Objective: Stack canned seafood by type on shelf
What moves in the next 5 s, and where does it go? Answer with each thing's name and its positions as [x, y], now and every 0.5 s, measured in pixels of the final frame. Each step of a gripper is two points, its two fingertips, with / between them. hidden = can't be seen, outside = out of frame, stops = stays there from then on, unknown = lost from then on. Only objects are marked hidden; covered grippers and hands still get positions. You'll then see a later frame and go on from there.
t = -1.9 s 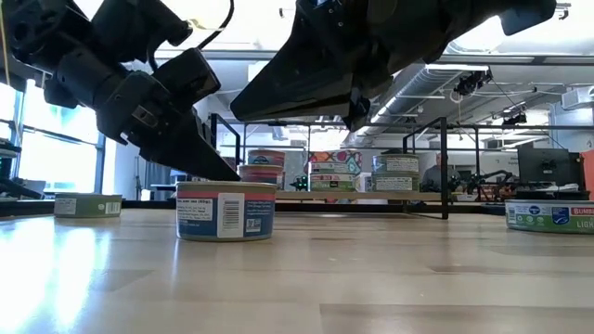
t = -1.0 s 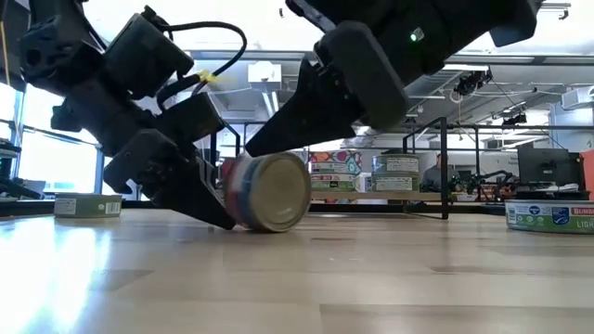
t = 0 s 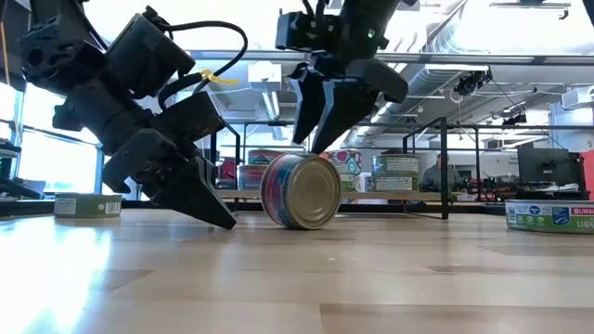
blue and red can: [301, 191] [314, 190] [329, 191] [324, 191] [318, 192] [302, 148] [278, 76] [275, 14] hidden hidden [263, 7]
robot's left gripper: [228, 226]/[228, 226] [227, 227]/[227, 227] [227, 227]/[227, 227] [228, 226]/[228, 226] [228, 226]/[228, 226] [205, 224]/[205, 224] [197, 92]/[195, 92] [225, 57]/[194, 52] outside outside outside
robot's right gripper: [316, 152]/[299, 144] [326, 155]/[301, 147] [329, 155]/[313, 152] [307, 129]/[329, 140] [309, 177]/[324, 176] [322, 183]/[325, 175] [279, 96]/[284, 113] outside outside outside outside

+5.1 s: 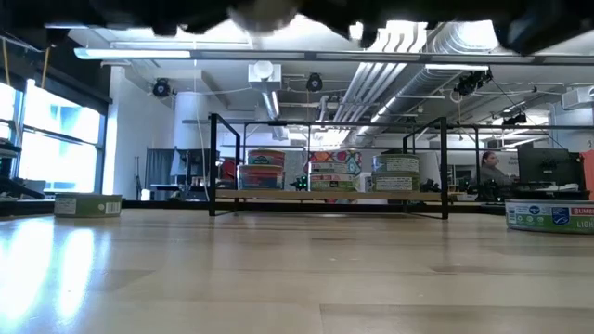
blue and red can: [263, 7] [236, 101] [229, 120] [243, 127] [252, 134] [258, 141] [262, 148] [262, 153] stops
robot's left gripper: outside [224, 123]/[217, 131] [224, 124]/[217, 131] [219, 130]/[208, 141] [161, 150]/[147, 160] [162, 138]/[150, 148] [162, 138]/[150, 148] [162, 138]/[150, 149] [153, 146]/[142, 156] [125, 161]/[121, 172] [138, 170]/[133, 175]
robot's right gripper: outside [267, 71]/[280, 65] [222, 96]/[231, 87] [230, 108]/[235, 102] [253, 123]/[259, 110] [258, 150]/[260, 134] [256, 155]/[262, 129] [251, 157]/[257, 134] [230, 141]/[240, 123] [246, 218]/[255, 208] [297, 170]/[314, 173]

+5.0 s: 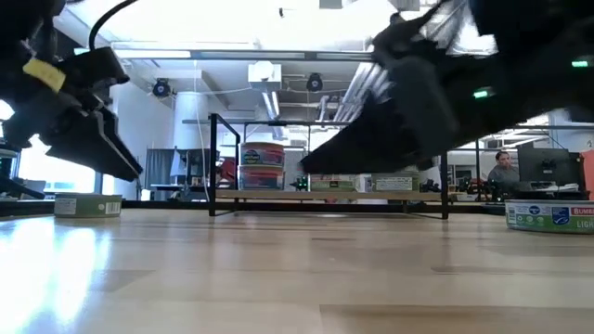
green and white Bumble Bee can: [553, 216] [553, 216] [546, 217] [453, 216] [289, 216] [166, 216] [160, 216] [180, 215] [191, 214] [191, 214] [186, 214]
robot's left gripper: [138, 170]/[133, 175] [165, 144]/[154, 141] [165, 144]/[153, 141] [172, 129]/[161, 123] [177, 114]/[163, 105] [177, 147]/[163, 141] [175, 198]/[170, 198] [187, 210]/[184, 211] [194, 218]/[192, 219] [191, 219]/[189, 220] [188, 219]/[186, 219]
robot's right gripper: [297, 170]/[314, 173] [439, 123]/[444, 134] [549, 200]/[549, 200] [467, 204]/[467, 204] [288, 226]/[288, 226] [153, 122]/[153, 122] [175, 148]/[175, 148] [188, 164]/[194, 155] [203, 218]/[206, 190] [206, 216]/[208, 185] [207, 220]/[210, 184]

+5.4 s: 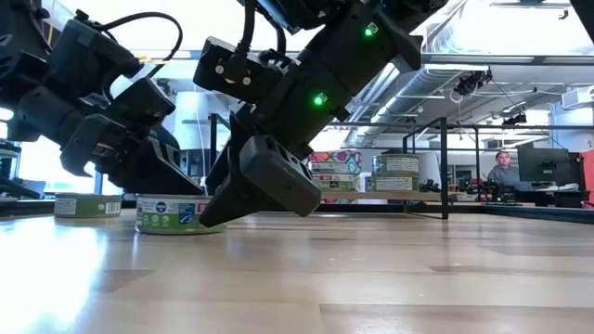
green and white Bumble Bee can: [182, 214] [177, 214] [181, 206] [185, 198] [189, 194] [229, 176] [294, 149] [333, 139] [334, 153] [334, 162] [334, 162]
robot's left gripper: [194, 202]/[192, 202] [188, 182]/[188, 182] [179, 206]/[179, 206] [178, 208]/[178, 208] [178, 211]/[178, 211] [176, 210]/[176, 210] [174, 203]/[174, 203] stops
robot's right gripper: [206, 219]/[211, 185] [206, 219]/[212, 185] [207, 219]/[212, 185] [194, 200]/[195, 164] [194, 214]/[195, 178] [214, 192]/[216, 176] [336, 105]/[337, 94] [325, 146]/[327, 137] [328, 162]/[331, 149] [331, 160]/[335, 145] [334, 158]/[341, 147]

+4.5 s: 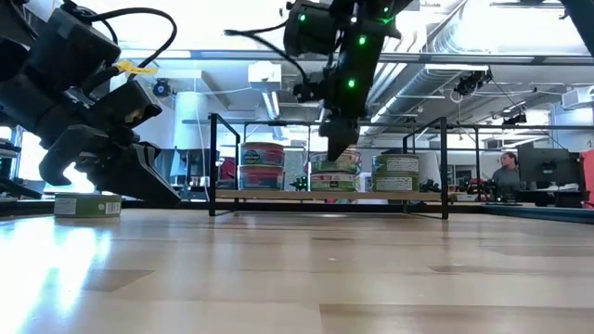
olive green albacore tuna can: [88, 206] [88, 206] [88, 206] [88, 206] [101, 207] [135, 210] [167, 216] [191, 216] [210, 213] [228, 210] [238, 212]
robot's left gripper: [175, 202]/[175, 202] [175, 203]/[175, 203] [175, 202]/[175, 202] [128, 206]/[128, 206] [101, 191]/[101, 191] [138, 206]/[138, 206] [178, 205]/[178, 205] [184, 167]/[184, 167] [87, 200]/[87, 200] [183, 191]/[183, 191] [187, 178]/[187, 178]
robot's right gripper: [331, 160]/[335, 145] [334, 158]/[341, 147] [332, 160]/[337, 154] [287, 137]/[293, 135] [283, 132]/[291, 131] [282, 128]/[289, 128] [276, 121]/[284, 121] [267, 154]/[274, 153] [232, 194]/[240, 195] [267, 217]/[274, 217] [315, 207]/[318, 206]

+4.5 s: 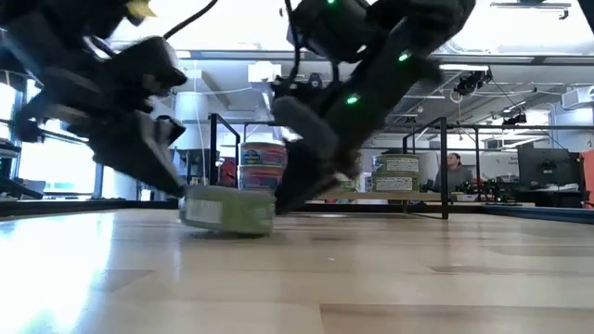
olive green albacore tuna can: [228, 210] [238, 212] [247, 215] [251, 216] [252, 216] [254, 217] [255, 214] [253, 206] [251, 195] [243, 188] [265, 137]
robot's left gripper: [183, 191]/[183, 191] [187, 178]/[187, 178] [227, 197]/[227, 197] [229, 187]/[229, 187] [235, 207]/[235, 207] [229, 215]/[229, 215] [231, 182]/[231, 182] [238, 200]/[238, 200] [236, 205]/[236, 205] [234, 207]/[234, 207] [232, 203]/[232, 203]
robot's right gripper: [267, 217]/[274, 217] [315, 207]/[318, 206] [294, 199]/[299, 198] [273, 195]/[280, 184] [271, 193]/[277, 181] [276, 195]/[276, 177] [282, 199]/[282, 178] [274, 191]/[275, 173] [277, 189]/[273, 161] [264, 188]/[258, 159] [253, 165]/[254, 153]

